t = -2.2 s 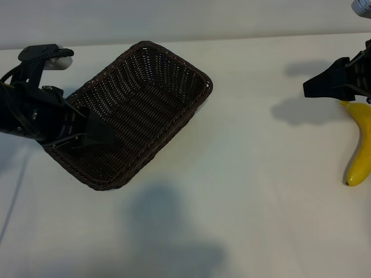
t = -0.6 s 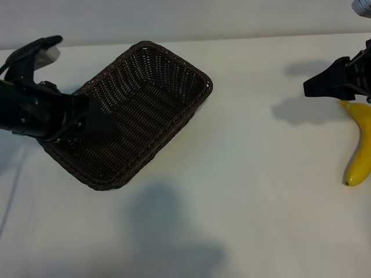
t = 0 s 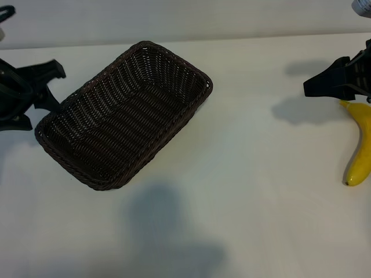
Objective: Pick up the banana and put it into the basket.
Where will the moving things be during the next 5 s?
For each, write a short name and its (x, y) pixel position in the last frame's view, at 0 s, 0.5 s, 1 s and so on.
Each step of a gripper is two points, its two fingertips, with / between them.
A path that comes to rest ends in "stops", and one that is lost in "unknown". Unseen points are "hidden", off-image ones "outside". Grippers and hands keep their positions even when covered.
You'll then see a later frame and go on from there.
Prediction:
dark brown wicker basket: (125, 116) (125, 116) (125, 116) (125, 116) (125, 116) (127, 115) (132, 114) (140, 112) (157, 100) (170, 102) (201, 119)
robot's left gripper: (27, 121)/(56, 106) (33, 139)/(57, 117) (41, 154)/(65, 133) (50, 173)/(73, 153) (58, 173)/(80, 154) (67, 174)/(83, 161) (74, 167)/(81, 160) (81, 158)/(88, 152) (81, 122)/(88, 119) (96, 111)/(104, 109) (130, 126)/(137, 124)

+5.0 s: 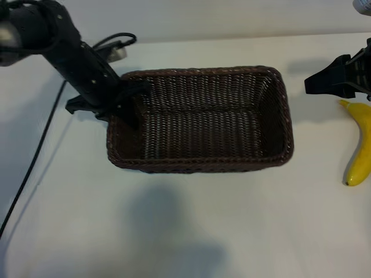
robot's left gripper: (130, 126)/(137, 124) (138, 128)/(144, 127) (137, 127)/(144, 126) (138, 128)/(145, 127) (132, 128)/(153, 124) (124, 115)/(148, 111) (105, 84)/(130, 83) (48, 66)/(75, 66) outside/(29, 40) outside/(36, 0) outside/(7, 90)

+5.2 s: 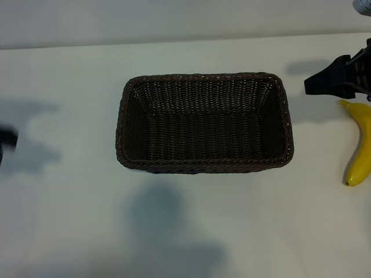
robot's right gripper: (309, 88)/(327, 86) (309, 88)/(327, 86) (309, 88)/(327, 86) (311, 84)/(329, 83) (318, 62)/(339, 62) (348, 79)/outside outside outside (369, 136)/outside (367, 139)/outside (363, 141)/outside

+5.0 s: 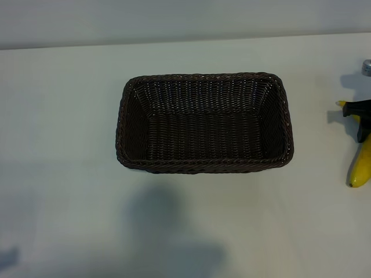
yellow banana: (364, 144) (366, 145) (370, 87) (323, 89) (276, 91) (229, 94) (218, 106) (216, 112) (215, 122) (214, 130) (214, 130)
robot's right gripper: (364, 141)/outside (366, 141)/outside outside (350, 78)/(369, 68) (277, 78)/(288, 60) (222, 92)/(231, 73) (212, 109)/(221, 91) (211, 110)/(220, 92) (211, 114)/(222, 91) (216, 122)/(230, 101) (248, 69)/(268, 54)

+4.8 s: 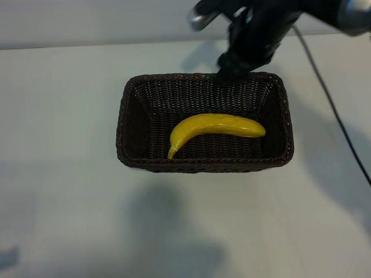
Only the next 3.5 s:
robot's right gripper: (227, 82)/(245, 63) (307, 51)/(333, 48) outside outside outside outside outside outside

